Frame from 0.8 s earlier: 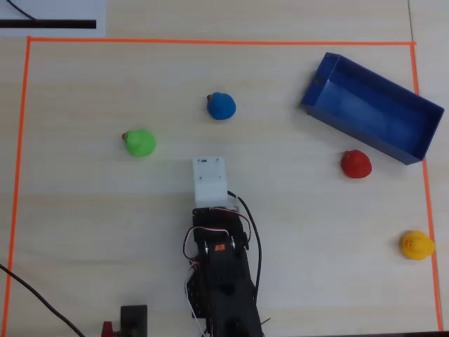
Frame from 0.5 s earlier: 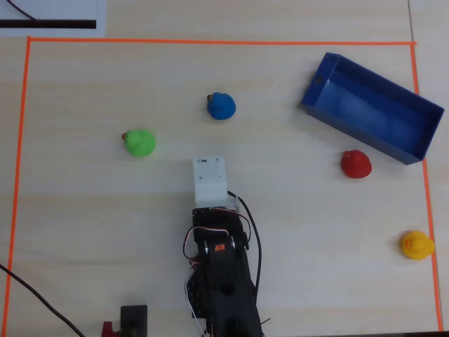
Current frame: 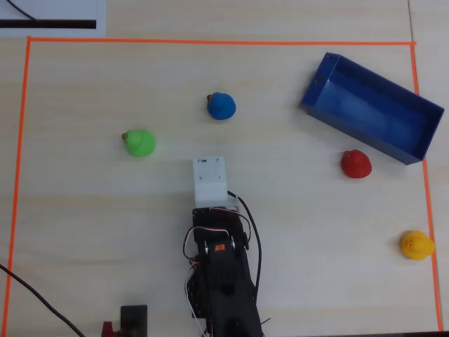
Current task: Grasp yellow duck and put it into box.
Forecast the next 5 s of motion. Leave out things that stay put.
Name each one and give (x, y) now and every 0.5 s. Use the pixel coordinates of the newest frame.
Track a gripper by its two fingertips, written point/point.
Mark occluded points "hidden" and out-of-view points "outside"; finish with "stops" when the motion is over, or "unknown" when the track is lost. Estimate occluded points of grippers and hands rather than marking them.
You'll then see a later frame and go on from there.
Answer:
gripper: (213, 210)/(212, 210) (213, 210)/(212, 210) (213, 210)/(212, 210) (213, 210)/(212, 210) (215, 186)/(215, 186) (293, 109)/(293, 109) (424, 222)/(420, 189) (422, 268)/(427, 222) (436, 266)/(440, 222) (428, 282)/(430, 238) (425, 278)/(420, 235)

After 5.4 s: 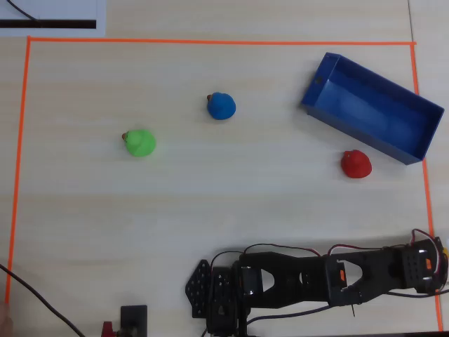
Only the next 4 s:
yellow rubber duck: (435, 255) (418, 145) (407, 124) (396, 103) hidden (358, 105) (363, 101) stops
gripper: (440, 263)/(438, 257) (426, 172)/(426, 166) (397, 108)/(396, 103) (401, 101)/(399, 96) (398, 107)/(386, 82) (380, 83)/(380, 82) (221, 152)/(221, 152) (208, 204)/(208, 204) (217, 210)/(217, 210)

